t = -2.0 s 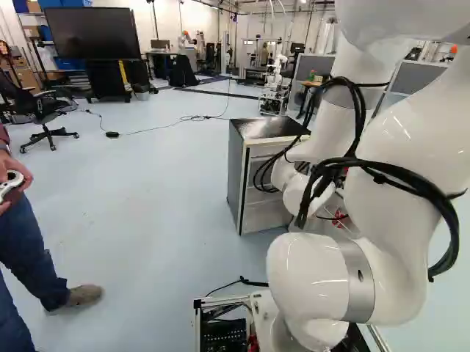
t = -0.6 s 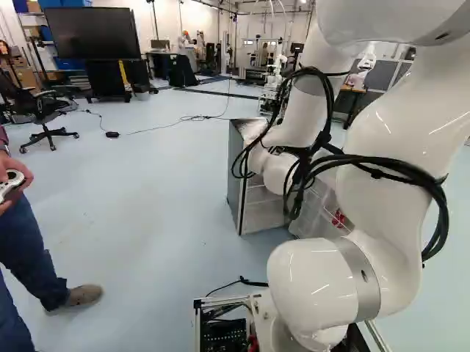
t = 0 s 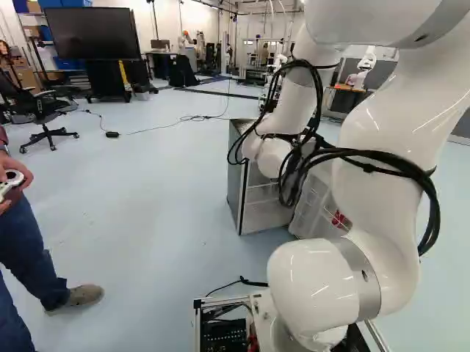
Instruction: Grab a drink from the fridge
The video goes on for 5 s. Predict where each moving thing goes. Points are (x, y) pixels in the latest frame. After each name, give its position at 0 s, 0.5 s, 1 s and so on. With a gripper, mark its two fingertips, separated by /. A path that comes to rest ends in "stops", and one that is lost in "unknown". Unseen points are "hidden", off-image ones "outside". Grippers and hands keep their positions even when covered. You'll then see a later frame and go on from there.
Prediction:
robot's right gripper: (283, 127)/(293, 130) (270, 116)/(280, 118) (259, 116)/(268, 118) (252, 121)/(261, 121) (249, 123)/(259, 124) (243, 124)/(267, 124) (243, 121)/(268, 121) (252, 116)/(278, 117) (263, 110)/(290, 112) (276, 103)/(304, 105) (289, 95)/(319, 99)

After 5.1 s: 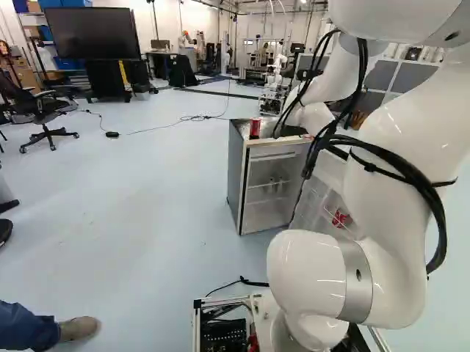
black mini fridge door: (344, 208) (344, 208) (344, 208) (344, 208) (344, 208) (344, 208) (344, 208) (344, 208) (343, 208) (342, 209) (330, 209)
robot's right gripper: (292, 95)/(322, 98) (304, 98)/(334, 104) (317, 104)/(346, 111) (332, 110)/(362, 121) (348, 117)/(378, 130) (360, 125)/(389, 141) (365, 139)/(394, 158) (366, 151)/(392, 170) (358, 160)/(383, 178) (351, 165)/(377, 182) (345, 171)/(373, 185)

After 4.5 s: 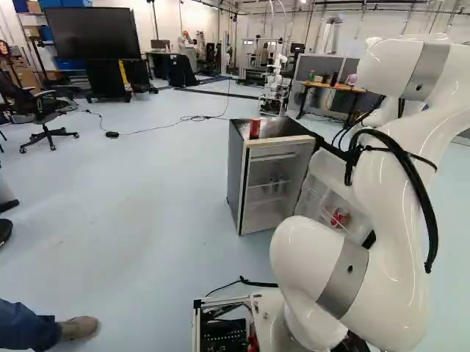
black mini fridge door: (342, 209) (330, 209) (316, 209) (303, 208) (294, 206) (286, 203) (283, 201) (281, 199) (280, 197) (279, 195) (278, 192)
robot's right gripper: (351, 165)/(377, 182) (345, 171)/(373, 185) (339, 178)/(368, 191) (331, 187)/(363, 196) (324, 187)/(356, 193) (316, 185)/(347, 188) (307, 181)/(337, 183) (297, 178)/(327, 179) (287, 175)/(316, 175) (276, 173)/(303, 171) (265, 170)/(291, 166)

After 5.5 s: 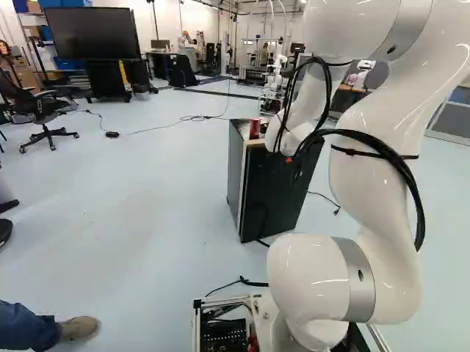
robot's right gripper: (260, 164)/(285, 160) (259, 162)/(283, 158) (258, 167)/(284, 163) (256, 166)/(282, 162) (254, 154)/(279, 150) (252, 141)/(278, 137) (248, 129)/(274, 125) (245, 124)/(269, 120) (243, 127)/(265, 123) (245, 124)/(259, 122) (248, 120)/(256, 119)

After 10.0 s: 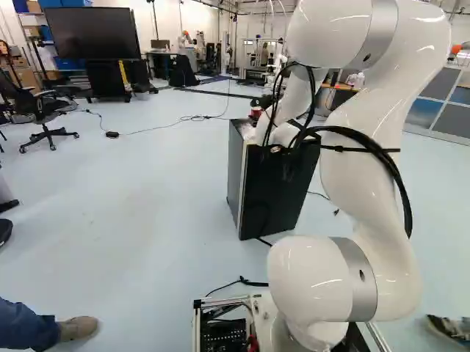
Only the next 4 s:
red soda can: (256, 117) (256, 113) (256, 113) (256, 115) (256, 124) (256, 135) (258, 144) (259, 150) (260, 156)
robot's right gripper: (250, 116)/(258, 115) (250, 113)/(259, 111) (250, 113)/(259, 112) (249, 116)/(258, 115) (249, 122)/(258, 121) (249, 134)/(260, 133) (250, 146)/(262, 146) (252, 154)/(263, 154) (252, 156)/(264, 156)

